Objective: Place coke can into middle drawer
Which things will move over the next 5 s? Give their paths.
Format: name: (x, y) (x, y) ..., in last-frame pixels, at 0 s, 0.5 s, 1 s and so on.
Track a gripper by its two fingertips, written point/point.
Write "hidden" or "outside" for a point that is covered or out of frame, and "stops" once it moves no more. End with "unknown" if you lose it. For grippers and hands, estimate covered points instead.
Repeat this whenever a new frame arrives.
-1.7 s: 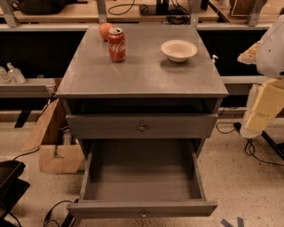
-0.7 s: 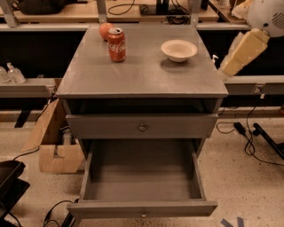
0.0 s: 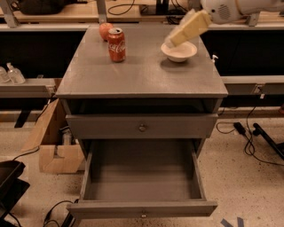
red coke can: (117, 45) (117, 45) (117, 45) (117, 45) (117, 45) (116, 45) (116, 45) (115, 45) (114, 45) (110, 43) (114, 32)
robot gripper: (167, 44)/(188, 0) (150, 36)/(175, 0) (139, 32)/(165, 0) (123, 32)/(150, 3) (106, 39)/(134, 12) (100, 49)/(128, 22) (102, 50)/(124, 32) (104, 48)/(116, 38) (104, 47)/(113, 39) (101, 46)/(109, 36) (103, 36)/(113, 26)

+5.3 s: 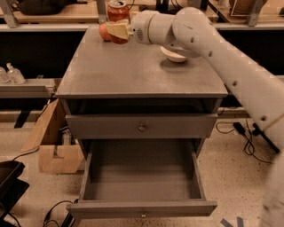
red coke can: (118, 22) (120, 52) (126, 92) (129, 99) (125, 110) (120, 146) (116, 168) (116, 166) (116, 164) (115, 164) (114, 166)
robot gripper: (106, 27)/(118, 16) (108, 58)/(119, 44) (113, 100)/(123, 82) (117, 107)/(128, 89) (113, 117)/(123, 100) (110, 153)/(118, 138) (108, 176)/(115, 161) (108, 174)/(115, 159) stops

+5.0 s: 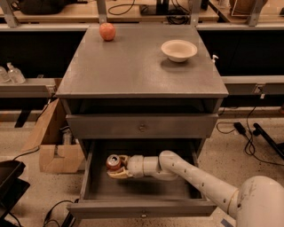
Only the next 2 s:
red coke can: (114, 166) (114, 168) (113, 168) (109, 173) (106, 177)
robot gripper: (108, 173)/(114, 159) (107, 176)/(113, 161) (106, 176)/(112, 162) (107, 184)/(114, 156) (108, 192)/(115, 151)

